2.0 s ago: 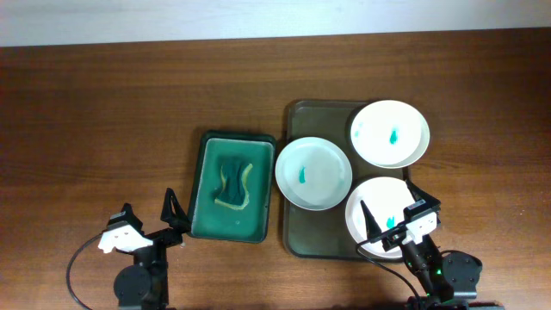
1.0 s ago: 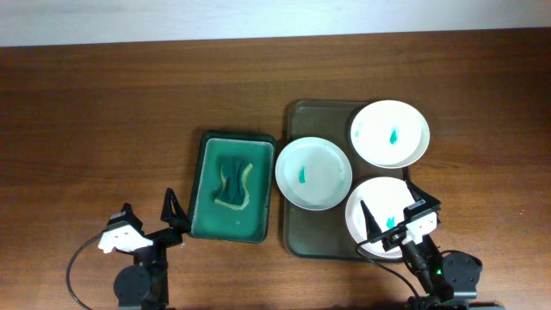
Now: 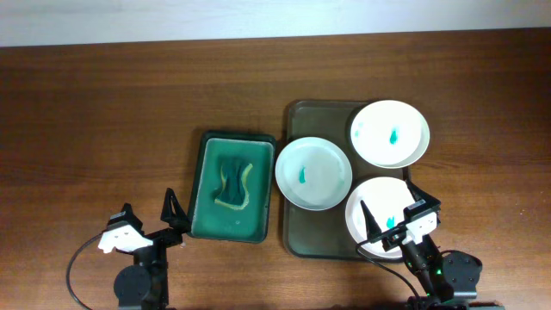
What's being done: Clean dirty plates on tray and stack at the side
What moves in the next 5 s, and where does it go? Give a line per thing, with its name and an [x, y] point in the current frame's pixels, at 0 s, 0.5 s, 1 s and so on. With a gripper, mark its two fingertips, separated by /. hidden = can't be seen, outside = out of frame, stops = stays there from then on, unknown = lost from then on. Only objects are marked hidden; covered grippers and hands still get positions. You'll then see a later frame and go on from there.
robot's left gripper: [130, 205]/[169, 190] [130, 205]/[169, 190] [130, 205]/[169, 190] [145, 200]/[184, 192] [145, 191]/[185, 188] [134, 182]/[181, 174] [163, 175]/[202, 166] [235, 189]/[243, 190] [225, 181]/[243, 182] [240, 176]/[240, 176] [239, 170]/[239, 170]
robot's right gripper: [364, 201]/[405, 182] [364, 201]/[405, 182] [364, 201]/[405, 182] [363, 201]/[405, 182] [355, 210]/[394, 182] [364, 166]/[401, 146] [351, 168]/[380, 160] [348, 169]/[375, 163] [355, 169]/[377, 165] [365, 175]/[388, 176] [363, 179]/[378, 180]

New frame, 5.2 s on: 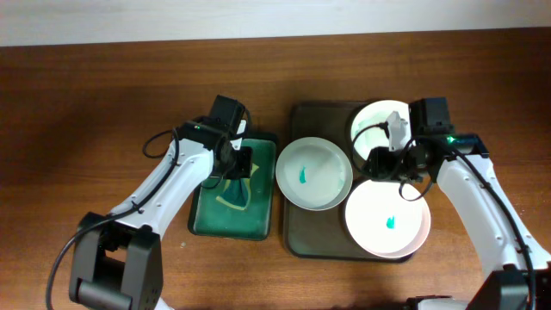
green and yellow sponge: [237, 184] [251, 165] [268, 160] [286, 156] [308, 162] [320, 171] [321, 170] [321, 170] [323, 167] [325, 162] [342, 169]
pale grey-white plate: [313, 173] [314, 173] [315, 172] [320, 172] [327, 172] [328, 172] stops
robot's left gripper: [239, 171]/[239, 171] [251, 151]/[251, 151] [277, 142]/[277, 142] [281, 136]/[281, 136] [327, 158]/[327, 158] [325, 161]/[337, 163] [319, 164]/[329, 169] [326, 174]/[331, 177] [316, 167]/[330, 174] [327, 161]/[327, 161] [356, 170]/[356, 170]
robot's right gripper: [363, 170]/[377, 171] [345, 173]/[351, 173] [348, 171]/[351, 171] [357, 174]/[358, 174] [363, 171]/[363, 171] [364, 171]/[364, 171] [363, 171]/[364, 171] [364, 172]/[364, 172] [364, 172]/[364, 172] [364, 171]/[364, 171] [368, 174]/[368, 174]

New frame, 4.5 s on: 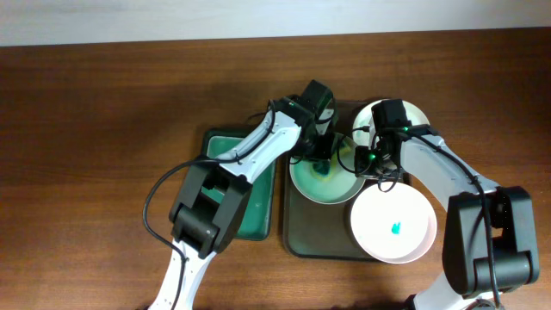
green and yellow sponge: [325, 162] [343, 169] [344, 173] [318, 170] [300, 163] [251, 167] [241, 172] [239, 176] stops
pale grey-white plate: [327, 168] [331, 170] [329, 171] [322, 170] [320, 170] [320, 170] [326, 169] [332, 168] [337, 171] [336, 174] [337, 155]
robot's left gripper: [329, 159]/[329, 159] [356, 170]/[356, 170] [357, 172]/[357, 172] [311, 168]/[311, 168] [299, 164]/[299, 164] [249, 154]/[249, 154] [227, 168]/[253, 167] [213, 151]/[256, 148] stops
robot's right gripper: [364, 171]/[364, 171] [368, 174]/[368, 174] [368, 174]/[368, 174] [359, 174]/[360, 174] [358, 173]/[359, 173] [352, 168]/[357, 168] [359, 168]/[359, 168] [369, 160]/[369, 160] [377, 172]/[377, 172] [373, 174]/[373, 174] [378, 144]/[378, 144]

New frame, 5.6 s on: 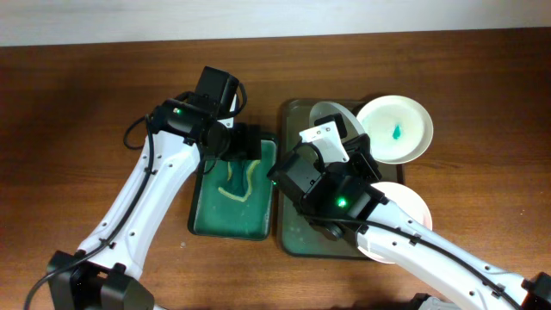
pale grey-white plate: [338, 131] [338, 131] [338, 131] [394, 151] [450, 171] [470, 181] stops
pinkish white plate: [389, 223] [389, 223] [389, 223] [389, 223] [389, 223] [389, 223] [383, 219] [355, 201] [338, 201] stops
robot's left gripper: [213, 151]/[256, 148] [213, 151]/[256, 148] [213, 151]/[256, 148] [213, 152]/[256, 148] [213, 152]/[256, 148] [213, 151]/[256, 148] [213, 152]/[256, 148] [213, 152]/[256, 148] [215, 149]/[258, 145] [236, 165]/[250, 165] [228, 179]/[245, 179]
robot's right gripper: [366, 138]/[366, 138] [366, 138]/[366, 138] [366, 138]/[366, 137] [387, 136]/[387, 136] [525, 198]/[525, 198] [476, 181]/[487, 195] [416, 211]/[436, 220] [385, 209]/[385, 209] [372, 171]/[386, 173] [371, 173]/[386, 175] [371, 175]/[387, 177]

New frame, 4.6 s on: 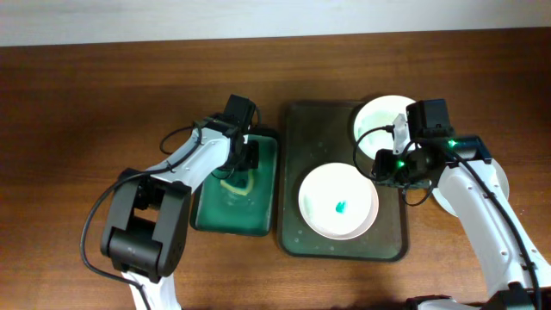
green and yellow sponge: [238, 176] [236, 183] [238, 176] [281, 167] [319, 179] [337, 203] [335, 198] [319, 195] [303, 187] [269, 179] [246, 183]
pinkish white plate: [338, 201] [338, 201] [338, 201] [338, 201] [336, 201] [334, 200] [333, 197] [330, 194] [329, 193] [340, 191] [346, 189]
robot's left gripper: [244, 164]/[244, 164] [235, 181]/[245, 181] [242, 172]/[242, 172] [257, 155]/[257, 155] [324, 176]/[324, 176] [334, 197]/[334, 197] [335, 185]/[335, 185] [336, 212]/[336, 212] [312, 180]/[312, 180] [254, 148]/[254, 148] [236, 174]/[261, 173]
robot's right gripper: [371, 174]/[386, 176] [371, 175]/[387, 177] [377, 176]/[392, 179] [372, 196]/[380, 197] [368, 207]/[368, 207] [366, 207]/[367, 207] [366, 207]/[367, 207] [365, 204]/[365, 204] [363, 202]/[363, 202] [376, 196]/[377, 196] [390, 185]/[391, 185]

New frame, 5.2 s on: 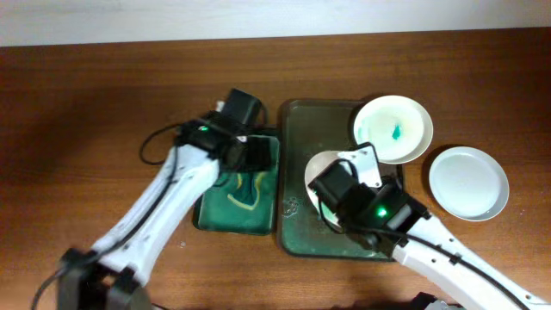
pinkish white plate: [343, 189] [332, 174] [335, 171] [335, 169] [351, 154] [402, 159] [468, 183] stops
cream white plate: [393, 129] [393, 129] [393, 129] [393, 129] [393, 129] [393, 129] [393, 129] [393, 129] [378, 139] [366, 160] [333, 183]
robot's left gripper: [222, 162]/[263, 159] [197, 147]/[242, 138] [197, 147]/[242, 138] [197, 147]/[242, 138] [197, 147]/[242, 138] [196, 147]/[242, 138] [197, 147]/[242, 138] [197, 147]/[242, 138] [197, 147]/[242, 138] [196, 147]/[242, 138] [200, 148]/[245, 142]
robot's right gripper: [379, 184]/[380, 184] [368, 177]/[368, 177] [370, 174]/[370, 174] [370, 174]/[371, 174] [378, 174]/[378, 174] [482, 165]/[482, 165] [479, 182]/[486, 196] [422, 128]/[438, 133] [409, 138]/[422, 142] [401, 170]/[402, 170] [368, 184]/[377, 186]

